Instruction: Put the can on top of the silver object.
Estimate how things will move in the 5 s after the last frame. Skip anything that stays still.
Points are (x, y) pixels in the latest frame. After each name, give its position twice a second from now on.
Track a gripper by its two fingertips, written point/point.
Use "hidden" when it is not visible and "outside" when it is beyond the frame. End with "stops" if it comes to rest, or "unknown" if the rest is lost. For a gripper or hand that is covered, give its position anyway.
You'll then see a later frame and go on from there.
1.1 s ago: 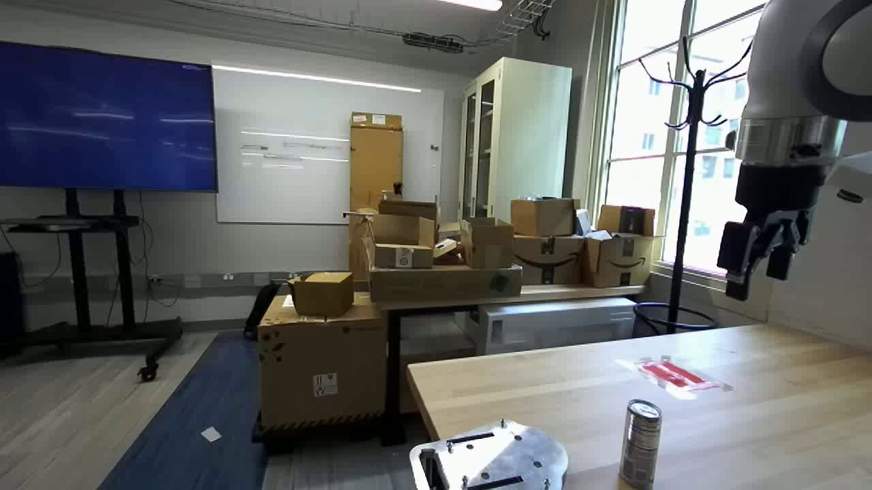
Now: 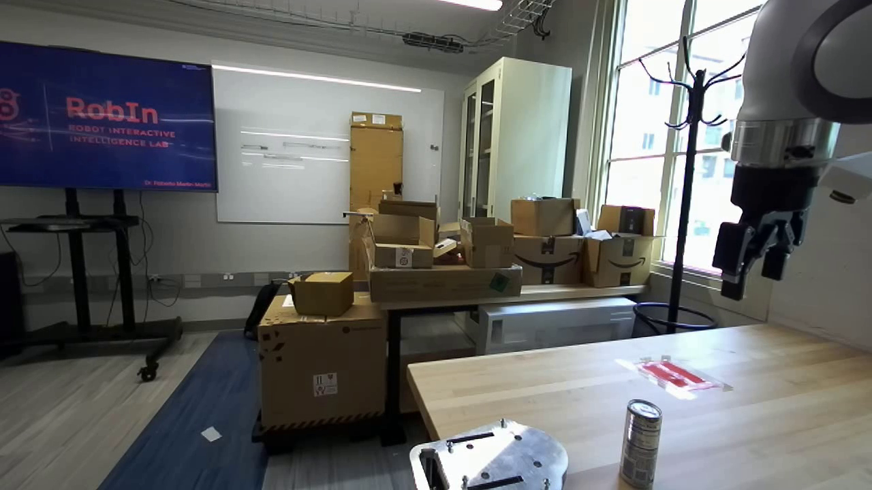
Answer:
slim silver drink can: (640, 445) (640, 445) (640, 445) (640, 445) (640, 445) (640, 445) (640, 445) (641, 443) (642, 440) (636, 413) (609, 382)
gripper: (766, 276)/(733, 296) (723, 275)/(692, 293) (690, 317)/(660, 334) (671, 355)/(643, 370) (664, 380)/(635, 394) (662, 396)/(633, 411) (657, 405)/(629, 421) (659, 417)/(631, 432) (651, 420)/(634, 430) (649, 398)/(632, 408) (619, 355)/(604, 368)

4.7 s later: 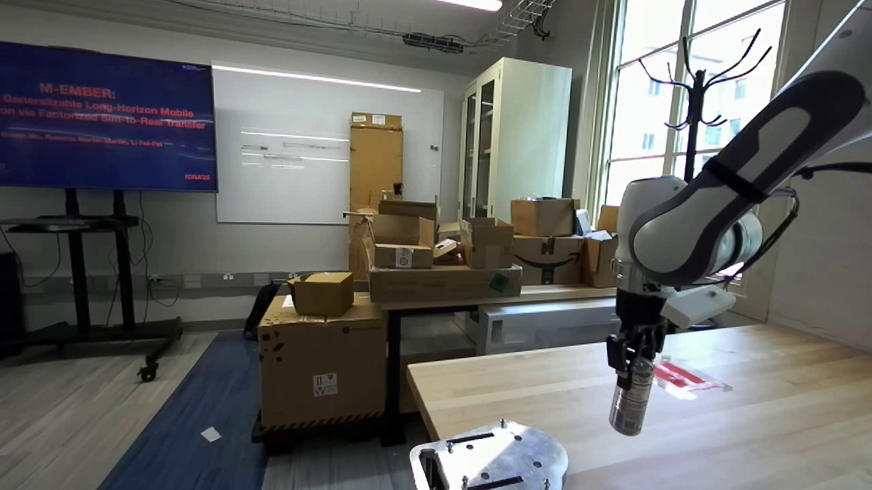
slim silver drink can: (632, 396) (588, 372) (545, 377) (518, 397) (496, 412) (492, 421) stops
gripper: (640, 375)/(625, 386) (596, 348)/(582, 362) (551, 354)/(537, 371) (521, 385)/(507, 404) (501, 389)/(486, 406) (500, 398)/(484, 415) (500, 398)/(482, 414) (505, 375)/(477, 399) (530, 336)/(502, 358) (618, 322)/(586, 338) (669, 316)/(633, 328)

